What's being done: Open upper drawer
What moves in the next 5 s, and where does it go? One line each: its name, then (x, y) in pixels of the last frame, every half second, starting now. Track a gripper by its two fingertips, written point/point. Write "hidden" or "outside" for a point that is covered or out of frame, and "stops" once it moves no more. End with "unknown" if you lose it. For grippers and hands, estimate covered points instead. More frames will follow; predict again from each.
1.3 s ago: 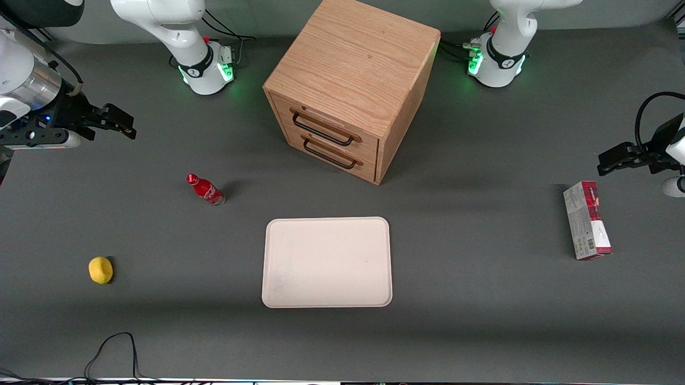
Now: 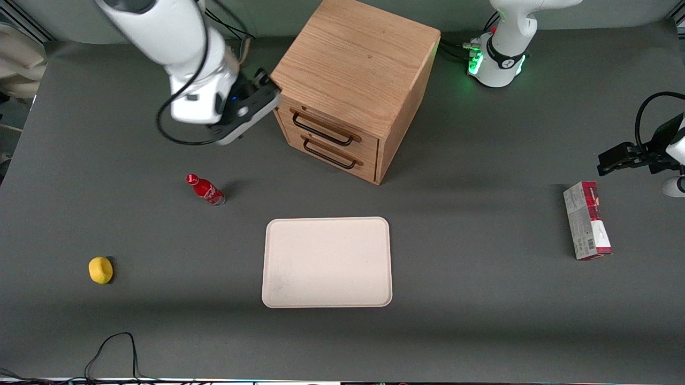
wooden upper drawer with black handle: (346, 87) (346, 87) (346, 87) (346, 87) (346, 87) (343, 91) (340, 97) (325, 122) (319, 135) (306, 159) (301, 165)
gripper: (240, 135)/(274, 110) (278, 134)/(296, 100) (295, 157)/(308, 124) (302, 163)/(315, 133) (306, 160)/(318, 129) (306, 162)/(318, 132) (300, 176)/(313, 145) (289, 205)/(303, 174) (274, 217)/(289, 186) (249, 239)/(268, 209) (230, 248)/(252, 217)

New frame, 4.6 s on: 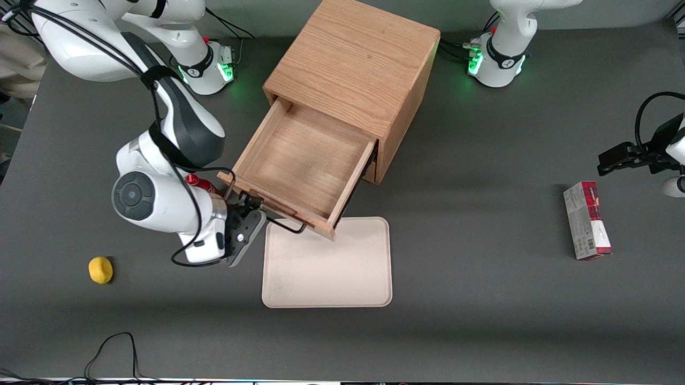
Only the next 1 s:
gripper: (243, 243)/(263, 213) (224, 248)/(247, 217) (114, 199)/(152, 181)

